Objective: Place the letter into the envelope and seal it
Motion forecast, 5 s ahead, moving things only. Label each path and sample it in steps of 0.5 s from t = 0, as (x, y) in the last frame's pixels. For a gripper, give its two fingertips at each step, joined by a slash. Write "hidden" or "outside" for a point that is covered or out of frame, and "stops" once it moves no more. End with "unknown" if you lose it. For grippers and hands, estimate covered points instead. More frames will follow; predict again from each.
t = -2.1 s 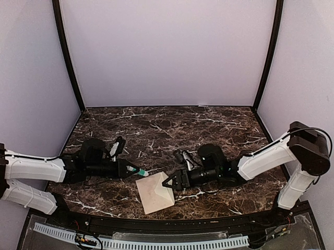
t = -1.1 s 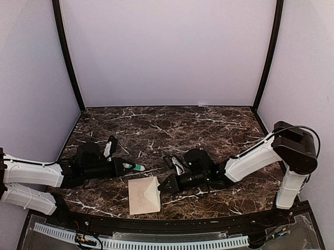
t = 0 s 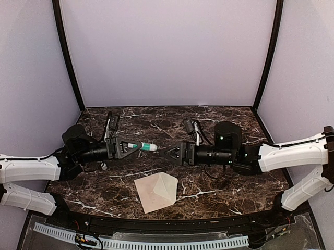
green and white glue stick: (143, 146) (146, 144) (146, 143) (156, 151) (165, 168) (164, 174) (163, 176) (159, 176) (148, 178) (139, 175) (140, 182)
robot's left gripper: (141, 145)/(141, 145) (145, 141)/(144, 141) (145, 141)/(144, 141) (142, 142)/(143, 143) (154, 166)/(156, 176) (160, 176)/(160, 184) (164, 180)/(164, 186) (165, 181)/(165, 184) (150, 182)/(152, 184) (140, 179)/(144, 180) (141, 187)/(144, 187)
robot's right gripper: (160, 153)/(171, 153) (148, 143)/(151, 143) (148, 143)/(149, 143) (157, 152)/(158, 151) (165, 169)/(166, 168) (164, 175)/(165, 175) (162, 176)/(163, 175) (162, 173)/(165, 172) (181, 163)/(187, 164) (184, 177)/(188, 177) (176, 182)/(179, 182)

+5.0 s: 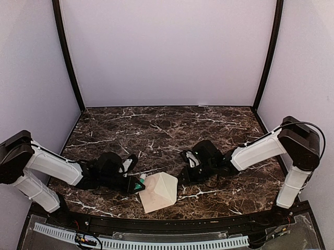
robot's right gripper: (176, 182)/(179, 182) (159, 185)/(162, 185) (155, 189)/(156, 189) (155, 184)/(158, 184) (178, 175)/(182, 175) (170, 180)/(172, 181) (162, 182)/(163, 182) (160, 181)/(162, 181) (160, 178)/(162, 178) (156, 172)/(157, 172) (156, 173)/(158, 173)

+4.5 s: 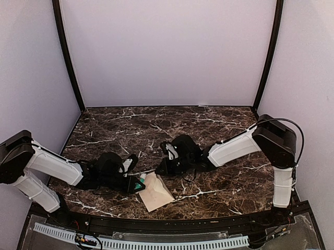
green and white glue stick: (140, 182) (138, 180) (135, 178) (133, 177) (132, 177) (131, 178) (131, 178) (132, 177) (130, 176) (130, 174) (133, 177)
robot's left gripper: (141, 186)/(144, 187) (141, 186)/(144, 187) (138, 185)/(141, 186) (133, 179)/(137, 180) (131, 183)/(135, 183) (132, 182)/(136, 182) (132, 181)/(136, 181) (133, 181)/(137, 181) (132, 180)/(135, 180) (130, 177)/(134, 177) (134, 183)/(137, 183)
robot's right gripper: (156, 172)/(157, 172) (156, 174)/(157, 174) (156, 161)/(162, 161) (152, 172)/(158, 171) (154, 174)/(159, 174) (155, 175)/(157, 174) (158, 175)/(158, 175) (157, 175)/(157, 175) (155, 176)/(156, 176) (171, 158)/(177, 159) (175, 177)/(178, 177)

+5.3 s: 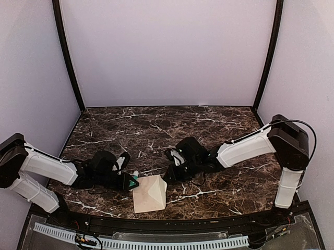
green and white glue stick: (134, 180) (134, 180) (134, 180) (134, 180) (134, 180) (133, 180) (133, 180) (132, 180) (133, 177) (134, 167) (135, 163)
robot's left gripper: (135, 184)/(138, 184) (135, 184)/(138, 184) (135, 184)/(138, 184) (135, 184)/(138, 184) (135, 184)/(138, 184) (135, 184)/(138, 184) (134, 184)/(137, 184) (133, 183)/(137, 184) (133, 183)/(136, 184) (135, 180)/(139, 180) (138, 165)/(141, 166)
robot's right gripper: (163, 181)/(165, 181) (154, 187)/(155, 187) (150, 189)/(152, 189) (147, 191)/(149, 191) (145, 192)/(147, 192) (145, 192)/(146, 193) (144, 196)/(146, 196) (145, 200)/(146, 200) (141, 188)/(144, 189) (156, 181)/(162, 182) (170, 170)/(175, 171)

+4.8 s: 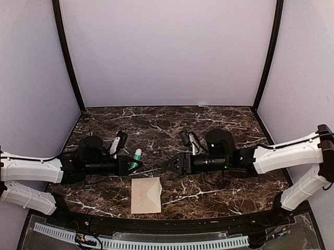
green and white glue stick: (136, 160) (135, 169) (133, 177) (133, 182) (135, 179) (140, 186) (142, 187) stops
robot's left gripper: (139, 164)/(142, 164) (134, 182)/(137, 182) (134, 188)/(137, 188) (135, 188)/(138, 188) (138, 183)/(141, 183) (143, 191)/(146, 191) (145, 191)/(148, 191) stops
robot's right gripper: (164, 165)/(171, 166) (165, 185)/(168, 185) (149, 193)/(151, 193) (147, 196)/(148, 196) (148, 196)/(148, 196) (148, 196)/(148, 196) (148, 196)/(149, 196) (148, 196)/(149, 196) (148, 196)/(148, 196) (151, 199)/(151, 199) (151, 192)/(152, 192)

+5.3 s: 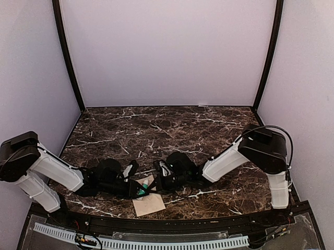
green and white glue stick: (143, 189) (142, 189) (142, 189) (142, 188) (140, 186) (139, 185) (140, 175) (143, 181) (143, 185) (141, 184) (136, 182)
robot's left gripper: (145, 193)/(148, 192) (144, 193)/(147, 192) (144, 193)/(147, 192) (144, 193)/(147, 192) (143, 191)/(146, 190) (140, 191)/(143, 191) (144, 180)/(147, 180) (146, 187)/(149, 187) (146, 190)/(149, 190) (143, 188)/(146, 188) (137, 185)/(140, 185)
robot's right gripper: (148, 190)/(148, 190) (146, 195)/(146, 195) (148, 200)/(148, 200) (147, 198)/(148, 198) (146, 195)/(146, 195) (154, 197)/(154, 197) stops

